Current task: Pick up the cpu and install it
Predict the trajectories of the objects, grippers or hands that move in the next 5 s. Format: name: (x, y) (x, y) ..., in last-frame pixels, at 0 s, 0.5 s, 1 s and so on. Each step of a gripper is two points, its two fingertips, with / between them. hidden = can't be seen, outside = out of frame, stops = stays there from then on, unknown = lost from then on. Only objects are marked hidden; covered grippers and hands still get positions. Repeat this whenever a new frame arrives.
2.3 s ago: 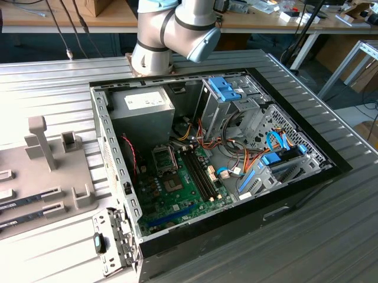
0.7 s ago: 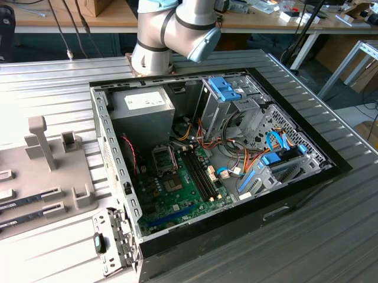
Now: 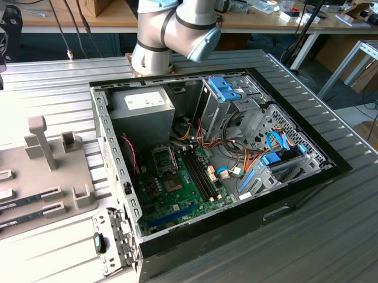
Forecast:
silver square CPU: hidden hidden hidden (0, 83) (0, 83) (0, 83) (1, 82) (3, 82) (6, 82) (10, 82) (13, 81)
gripper: outside outside (2, 84)/outside (6, 84)/outside (9, 84)/outside (12, 84)/outside (15, 83)/outside (17, 83)/outside (20, 83)/outside (23, 83)/outside (27, 83)/outside

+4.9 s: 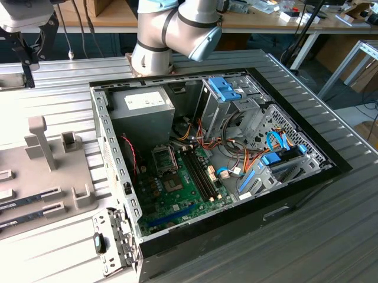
silver square CPU: (12, 81) (15, 81) (17, 81) (21, 81) (23, 81) (25, 81) (29, 80) (32, 80) (35, 80) (38, 79) (43, 79)
gripper: (26, 83)/outside (30, 82)/outside (32, 82)/outside (35, 82)/(3, 85) (38, 82)/(6, 84) (41, 82)/(8, 84) (43, 82)/(11, 84) (46, 81)/(15, 84) (49, 81)/(18, 84) (53, 81)/(22, 83) (56, 81)/(26, 83)

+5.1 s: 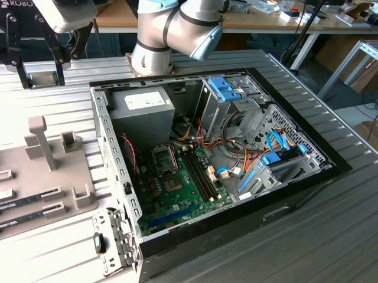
silver square CPU: (44, 79) (46, 79) (48, 79) (51, 78) (54, 78) (57, 78) (60, 78) (64, 78) (66, 78) (70, 78) (73, 78)
gripper: (57, 81)/(27, 83) (60, 81)/(29, 83) (62, 80)/(32, 83) (65, 80)/(35, 82) (68, 80)/(38, 82) (71, 80)/(42, 82) (73, 80)/(45, 82) (77, 80)/(48, 82) (80, 79)/(52, 82) (83, 79)/(56, 81) (86, 79)/(59, 81)

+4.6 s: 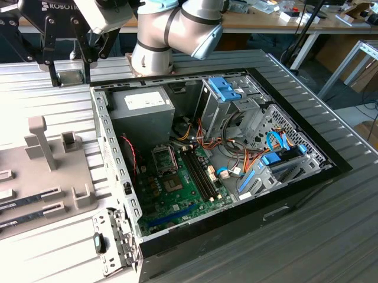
silver square CPU: (71, 78) (74, 78) (77, 77) (80, 77) (83, 77) (85, 77) (88, 77) (91, 77) (94, 77) (96, 77) (98, 77)
gripper: (84, 79)/(56, 81) (87, 79)/(60, 81) (90, 79)/(63, 81) (92, 79)/(65, 81) (95, 79)/(68, 81) (97, 79)/(71, 81) (100, 79)/(74, 81) (102, 79)/(77, 81) (105, 79)/(79, 81) (107, 79)/(82, 81) (110, 79)/(85, 81)

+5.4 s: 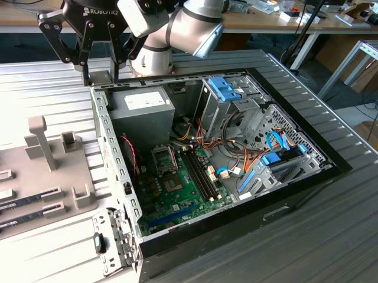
silver square CPU: (100, 77) (102, 77) (104, 77) (106, 77) (109, 77) (111, 77) (114, 77) (120, 77) (125, 77) (128, 77) (132, 77)
gripper: (112, 79)/(87, 81) (114, 79)/(89, 81) (116, 79)/(91, 81) (118, 79)/(93, 81) (120, 79)/(96, 81) (122, 79)/(98, 81) (124, 79)/(100, 81) (130, 80)/(107, 81) (138, 80)/(115, 81) (140, 80)/(118, 81) (143, 80)/(121, 81)

